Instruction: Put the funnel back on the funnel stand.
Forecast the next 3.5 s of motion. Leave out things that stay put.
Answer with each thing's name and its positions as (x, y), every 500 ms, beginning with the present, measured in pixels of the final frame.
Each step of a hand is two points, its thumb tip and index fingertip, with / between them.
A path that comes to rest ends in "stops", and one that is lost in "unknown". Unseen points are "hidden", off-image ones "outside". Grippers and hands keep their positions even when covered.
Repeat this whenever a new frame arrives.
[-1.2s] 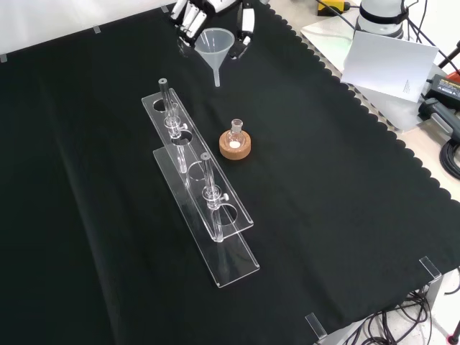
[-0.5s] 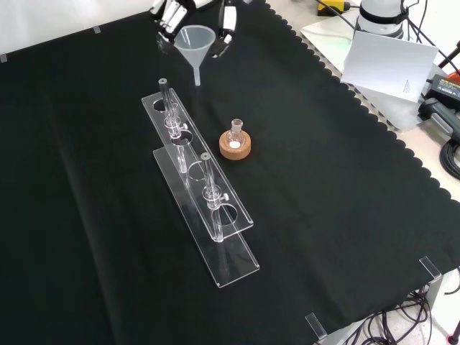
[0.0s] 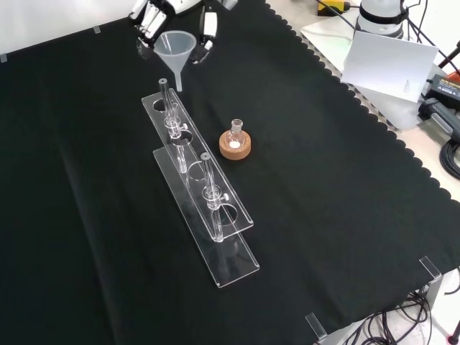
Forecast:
translucent plastic funnel: (175, 52) (159, 55) (152, 70) (155, 82) (159, 91) (160, 96) stops
five-fingered robot hand: (193, 63)/(146, 58) (176, 65)/(129, 61) (169, 80)/(122, 76) (173, 93)/(127, 92) (179, 99)/(127, 99) (187, 91)/(125, 87) (203, 66)/(139, 55) (215, 48)/(152, 32)

